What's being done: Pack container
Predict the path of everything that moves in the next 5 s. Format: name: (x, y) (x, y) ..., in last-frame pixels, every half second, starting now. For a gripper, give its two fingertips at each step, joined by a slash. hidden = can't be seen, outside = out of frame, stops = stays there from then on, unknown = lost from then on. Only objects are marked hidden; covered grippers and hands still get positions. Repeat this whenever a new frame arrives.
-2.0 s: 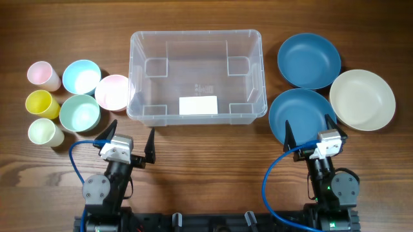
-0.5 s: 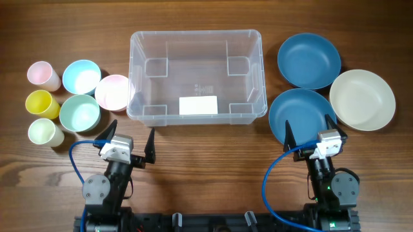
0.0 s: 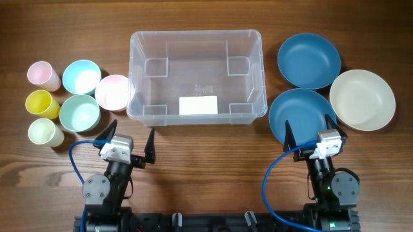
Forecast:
large dark blue bowl: (302, 120) (302, 120) (302, 120) (302, 120) (302, 120) (302, 120) (300, 119) (298, 118) (297, 119) (304, 116) (305, 95)
robot's right gripper: (289, 122)/(324, 116) (289, 121)/(325, 115) (312, 91)/(354, 90) (308, 104)/(340, 116) (328, 122)/(350, 142) (321, 127)/(338, 143) (321, 128)/(331, 138) (323, 132)/(327, 136) (326, 135)/(326, 135) (331, 139)/(331, 139) (361, 110)/(361, 110)

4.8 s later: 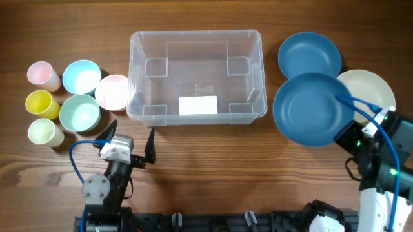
large dark blue bowl: (314, 110) (293, 73) (237, 68) (212, 77) (213, 82) stops
large cream bowl: (362, 100) (362, 100) (362, 100) (362, 100) (362, 100) (362, 100) (362, 100) (362, 100) (362, 100) (362, 101) (353, 104)
robot's right gripper: (347, 128)/(347, 128) (359, 77)/(359, 77) (253, 50)/(254, 50) (243, 65)/(243, 65) (237, 68)/(253, 64) (261, 56)/(280, 55) (400, 82)/outside (377, 113)/(392, 132) (363, 124)/(376, 143) (365, 126)/(373, 139) (363, 135)/(363, 135)

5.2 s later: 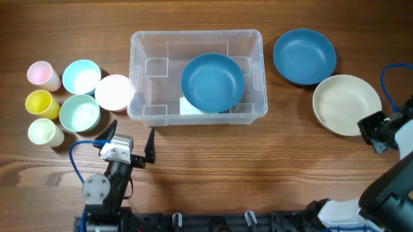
large cream bowl: (347, 105) (352, 66) (219, 53) (212, 66) (213, 81) stops
large dark blue bowl: (305, 57) (305, 57) (305, 57) (305, 57) (305, 57) (305, 57) (305, 57) (305, 57) (304, 57) (306, 56) (289, 55)
robot's right gripper: (363, 134)/(364, 134) (371, 89)/(371, 89) (257, 48)/(258, 48) (244, 62)/(244, 62) (231, 63)/(247, 61) (315, 41)/(330, 48) (326, 56)/(345, 68) (317, 68)/(336, 78) (326, 75)/(331, 78) (328, 78)/(328, 78) (363, 44)/(364, 44)

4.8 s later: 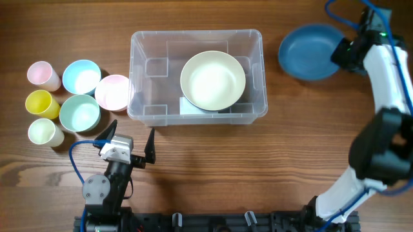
large dark blue bowl: (312, 52) (255, 60) (210, 69) (213, 79) stops
robot's right gripper: (345, 63)/(345, 63) (323, 32)/(323, 33) (242, 63)/(243, 63) (232, 71)/(248, 68) (284, 48)/(303, 47) (306, 106)/(335, 109) (293, 110)/(326, 118) (314, 106)/(345, 116) (313, 114)/(346, 121) (312, 123)/(350, 125) (336, 125)/(374, 139)

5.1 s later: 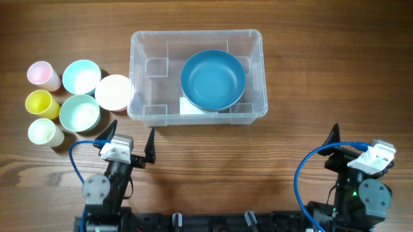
small pale pink bowl: (114, 93) (114, 93) (114, 93) (114, 93) (114, 93) (114, 93) (114, 93) (114, 93) (116, 98) (103, 73) (118, 39)
robot's left gripper: (117, 121)/(152, 128) (117, 121)/(152, 128) (117, 121)/(152, 128) (97, 120)/(135, 120) (91, 81)/(131, 77) (90, 116)/(105, 82) (102, 123)/(103, 98) (113, 130)/(113, 105) (114, 117)/(114, 116) (102, 94)/(102, 94) (109, 55)/(109, 55)
robot's right gripper: (336, 125)/(374, 139) (318, 125)/(356, 131) stops

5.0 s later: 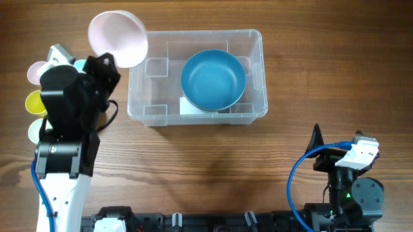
small pale pink bowl: (118, 39) (159, 41) (173, 50) (167, 53) (165, 62) (165, 68) stops
robot's left gripper: (109, 55)/(109, 55) (149, 43)/(149, 43) (159, 58)/(159, 58) (148, 59)/(148, 59) (148, 65)/(157, 62) (136, 57)/(152, 49) (67, 104)/(86, 77) (66, 118)/(93, 98) (76, 109)/(102, 95) (89, 113)/(105, 105) (93, 111)/(102, 106)

